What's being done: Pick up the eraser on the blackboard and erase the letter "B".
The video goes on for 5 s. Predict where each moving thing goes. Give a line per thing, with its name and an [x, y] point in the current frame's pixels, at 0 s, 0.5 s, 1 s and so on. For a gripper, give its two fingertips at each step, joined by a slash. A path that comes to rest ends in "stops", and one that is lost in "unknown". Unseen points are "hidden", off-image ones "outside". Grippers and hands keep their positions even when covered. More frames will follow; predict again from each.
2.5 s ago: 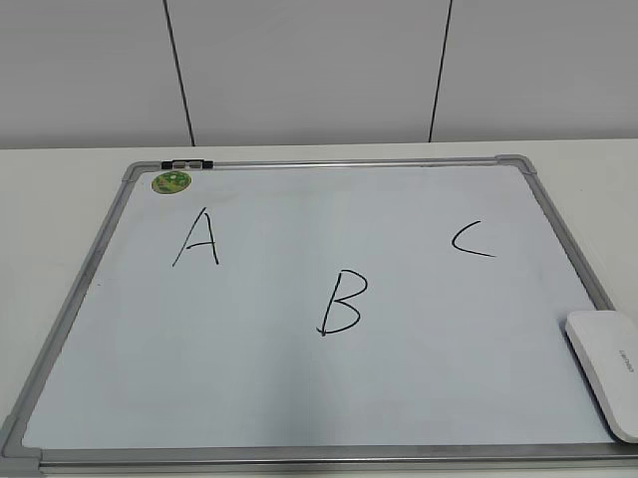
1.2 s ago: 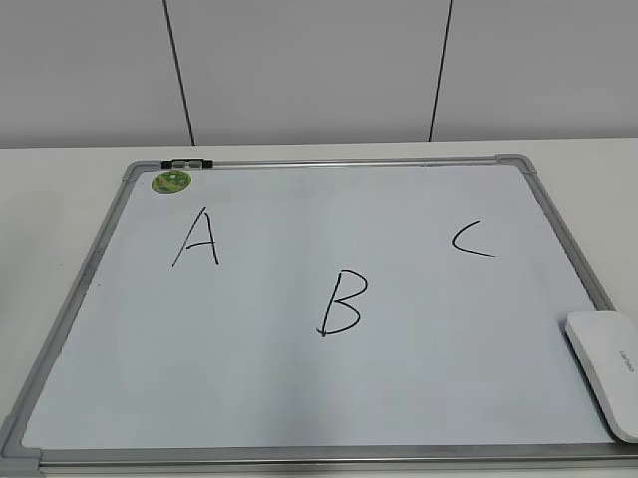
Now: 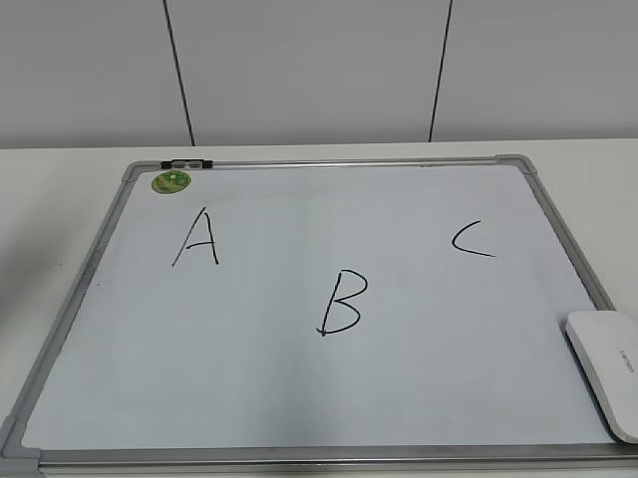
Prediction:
robot's left gripper: outside/[30, 220] [33, 222]/[76, 221] [74, 223]/[110, 223] [84, 256]/[115, 257] [88, 258]/[115, 258] [89, 257]/[115, 257] [93, 257]/[118, 257] [96, 262]/[120, 262] [108, 263]/[111, 263] stops

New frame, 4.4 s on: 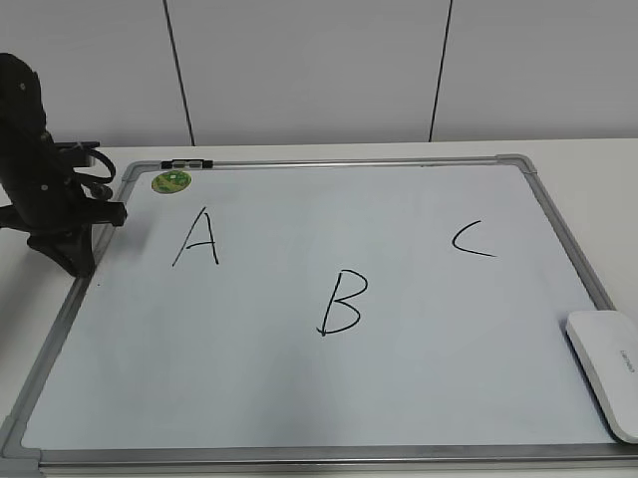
white board eraser: [617, 374] [617, 374] [617, 374] [617, 374] [617, 374] [617, 374] [617, 374] [592, 342] [509, 292] [421, 274] [395, 280]
robot's right gripper: outside outside outside [611, 363]/outside [594, 361]/outside [582, 378]/outside [590, 379]/outside [586, 339]/outside [467, 283]/[513, 276] [379, 276]/[419, 266] [366, 284]/[405, 271]

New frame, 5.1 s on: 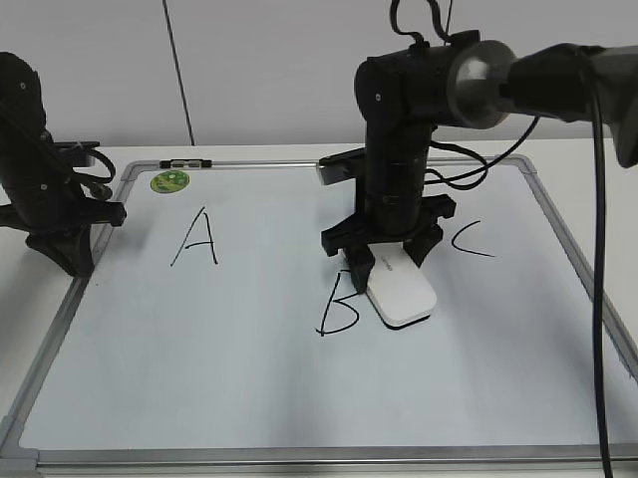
white board eraser: [389, 282] [334, 315] [347, 307] [372, 292] [417, 267] [493, 214] [587, 274] [583, 278] [582, 280] [580, 283] [579, 285]
robot's right gripper: [356, 288]/[395, 275] [292, 329]/[332, 306] [285, 334]/[325, 310] [344, 294]/[384, 277] [380, 268]/[420, 253] [461, 212]/[509, 201] [547, 272]/[601, 268] [548, 277]/[600, 274] [545, 272]/[597, 269] [544, 290]/[593, 287] [545, 286]/[593, 283]

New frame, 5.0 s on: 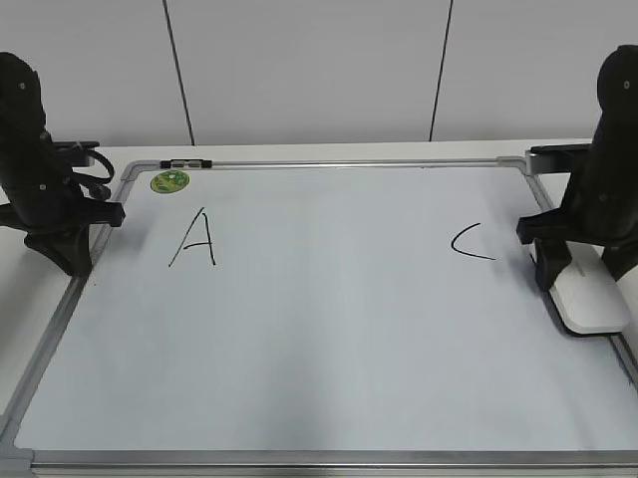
robot's left gripper: [106, 262]/[108, 262] [106, 262]/[108, 262] [106, 262]/[108, 262] [105, 260]/[108, 260] [77, 235]/[110, 237] [61, 236]/[94, 238] [27, 174]/[63, 175] outside outside outside outside
robot's right gripper: [545, 286]/[593, 283] [541, 280]/[589, 277] [536, 278]/[592, 275] [537, 264]/[594, 262] [546, 267]/[603, 263] [547, 241]/[604, 238] [563, 229]/[628, 231] [574, 232]/outside outside outside outside

